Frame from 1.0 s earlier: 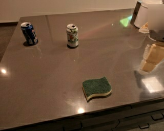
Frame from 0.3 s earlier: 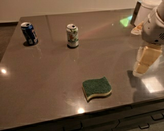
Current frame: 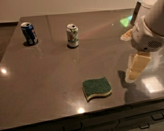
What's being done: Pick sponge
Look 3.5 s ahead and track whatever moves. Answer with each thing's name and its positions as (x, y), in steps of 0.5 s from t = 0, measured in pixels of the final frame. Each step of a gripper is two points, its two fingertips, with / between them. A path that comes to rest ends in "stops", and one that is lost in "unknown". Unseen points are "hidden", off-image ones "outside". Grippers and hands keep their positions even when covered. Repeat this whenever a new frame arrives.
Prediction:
green and yellow sponge: (97, 88) (97, 88) (97, 88) (96, 88) (96, 87) (95, 85) (92, 80) (89, 75)
robot gripper: (121, 39)/(129, 81) (107, 49)/(119, 91) (97, 58)/(111, 98) (95, 65)/(108, 99) (96, 75)/(102, 93) (95, 75)/(101, 92) (93, 70)/(98, 86) (90, 65)/(95, 81)

